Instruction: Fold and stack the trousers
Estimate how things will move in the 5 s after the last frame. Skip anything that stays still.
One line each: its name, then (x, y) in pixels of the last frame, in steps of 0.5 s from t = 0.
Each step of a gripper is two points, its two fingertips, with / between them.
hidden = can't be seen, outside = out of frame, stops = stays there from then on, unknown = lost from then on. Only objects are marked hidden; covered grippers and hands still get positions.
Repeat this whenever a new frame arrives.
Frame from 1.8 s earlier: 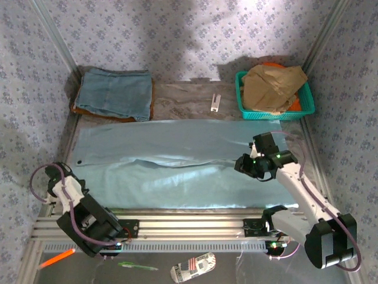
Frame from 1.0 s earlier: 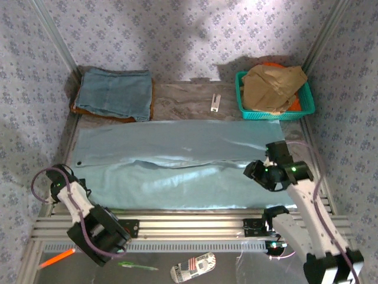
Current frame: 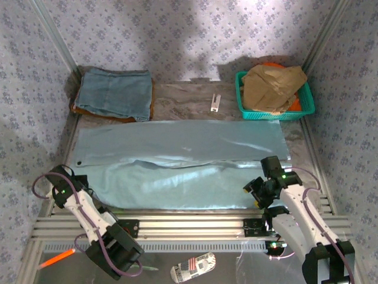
light blue trousers: (184, 165) (184, 165) (184, 165) (185, 164) (186, 161) (185, 157) (182, 152) (180, 148) stops
robot's left gripper: (82, 186)/(82, 186) (83, 185)/(83, 185) (85, 182)/(85, 182) (84, 182)/(84, 182) (76, 170)/(76, 170) (70, 166)/(70, 166) (73, 147)/(73, 147) (79, 134)/(79, 134) (87, 131)/(87, 131) (82, 132)/(87, 122) (101, 150)/(112, 135)
robot's right gripper: (246, 192)/(254, 202) (241, 190)/(249, 200) (237, 201)/(246, 211) (240, 205)/(241, 206) (244, 196)/(244, 196) (253, 189)/(253, 189) (257, 154)/(257, 155) (251, 128)/(251, 128) (246, 123)/(246, 123) (250, 122)/(259, 124) (242, 138)/(253, 141)

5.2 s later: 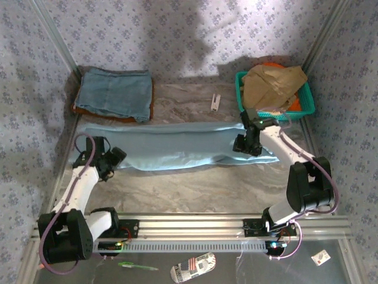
robot's left gripper: (110, 171)/(121, 156) (110, 176)/(113, 172) (115, 171)/(117, 168) (135, 170)/(145, 166) (173, 161)/(186, 169) (179, 162)/(181, 164) (179, 157)/(179, 157) (177, 145)/(177, 145) (175, 138)/(175, 139) (173, 135)/(173, 135) (171, 132)/(171, 132)
robot's right gripper: (238, 150)/(248, 152) (226, 162)/(233, 164) (215, 160)/(225, 160) (205, 151)/(214, 150) (206, 147)/(215, 147) (209, 145)/(218, 146) (215, 148)/(224, 149) (202, 167)/(211, 164) (192, 167)/(200, 164) (191, 164)/(199, 160) (192, 172)/(193, 171)

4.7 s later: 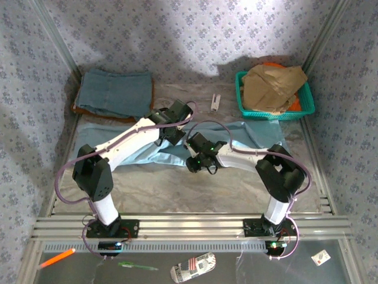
light blue trousers: (178, 144) (178, 144) (179, 145) (179, 145) (180, 153) (179, 155) (179, 156) (178, 156) (177, 157) (168, 162) (168, 162)
robot's left gripper: (172, 133)/(172, 133) (171, 132)/(171, 132) (168, 131)/(168, 131) (167, 131)/(167, 131) (166, 135)/(166, 135) (173, 167)/(173, 167) (171, 175)/(189, 189) (148, 145)/(150, 145) (136, 154)/(136, 154) (122, 166)/(122, 166) (119, 160)/(119, 160)
robot's right gripper: (190, 166)/(194, 164) (193, 179)/(194, 178) (177, 162)/(184, 157) (175, 162)/(177, 160) (174, 180)/(178, 177) (192, 174)/(205, 169) (270, 149)/(282, 161) (269, 160)/(270, 160) (276, 160)/(276, 160) (285, 178)/(286, 178) (257, 163)/(265, 173)

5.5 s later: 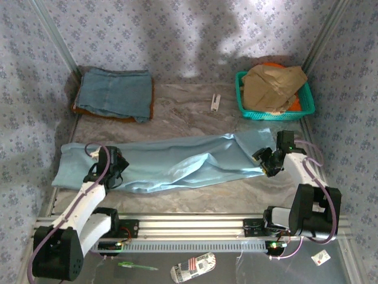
robot's left gripper: (120, 161)/(120, 161) (121, 162)/(121, 162) (121, 162)/(121, 162) (121, 166)/(121, 166) (122, 166)/(122, 166) (125, 167)/(125, 167) (126, 170)/(126, 170) (125, 171)/(125, 171) (125, 172)/(125, 172) (126, 173)/(126, 173) (133, 169)/(135, 168)
robot's right gripper: (255, 158)/(262, 169) (260, 155)/(266, 166) (260, 158)/(260, 158) (273, 138)/(273, 138) (277, 123)/(280, 133) (235, 152)/(242, 157) (236, 164)/(247, 172) (246, 161)/(251, 170) (245, 166)/(245, 166) (254, 163)/(254, 163) (258, 168)/(263, 175)

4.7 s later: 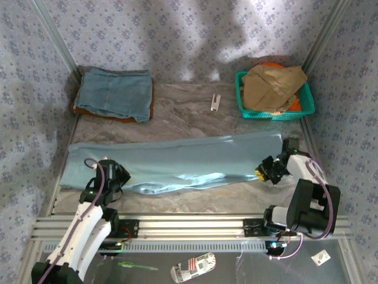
robot's left gripper: (125, 172)/(125, 172) (153, 171)/(159, 170) (170, 182)/(170, 182) (167, 186)/(167, 186) (142, 161)/(153, 157) (133, 157)/(140, 150) (131, 150)/(141, 140) (162, 158)/(176, 152) (193, 168)/(207, 165) (186, 167)/(200, 164) (181, 169)/(196, 167)
robot's right gripper: (257, 172)/(258, 175) (244, 162)/(248, 165) (232, 175)/(233, 175) (242, 174)/(244, 176) (235, 160)/(236, 160) (226, 142)/(226, 142) (267, 159)/(268, 160) (271, 176)/(272, 176) (273, 150)/(279, 158) (275, 157)/(288, 168) (271, 165)/(278, 171)

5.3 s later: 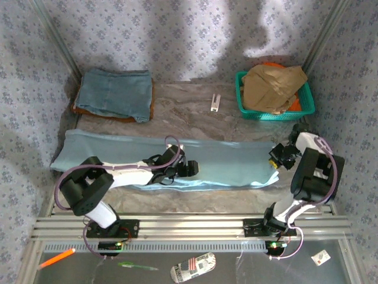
light blue trousers: (165, 163) (167, 161) (169, 160) (171, 158) (169, 157) (169, 157) (169, 157) (169, 157) (169, 157) (170, 157) (174, 157)
robot's left gripper: (181, 169)/(195, 167) (155, 151)/(174, 147) (127, 172)/(146, 163) (128, 170)/(147, 163) (131, 169)/(149, 162) (135, 158)/(153, 153) (186, 154)/(188, 154) (172, 177)/(174, 177) (163, 169)/(172, 169) (122, 163)/(136, 156) (119, 166)/(133, 158)
robot's right gripper: (271, 163)/(272, 164) (286, 151)/(286, 152) (255, 130)/(255, 130) (201, 146)/(202, 146) (184, 149)/(185, 149) (187, 137)/(199, 139) (232, 162)/(233, 162) (231, 172)/(231, 172) (241, 144)/(252, 150) (234, 156)/(240, 159) (250, 152)/(251, 152)

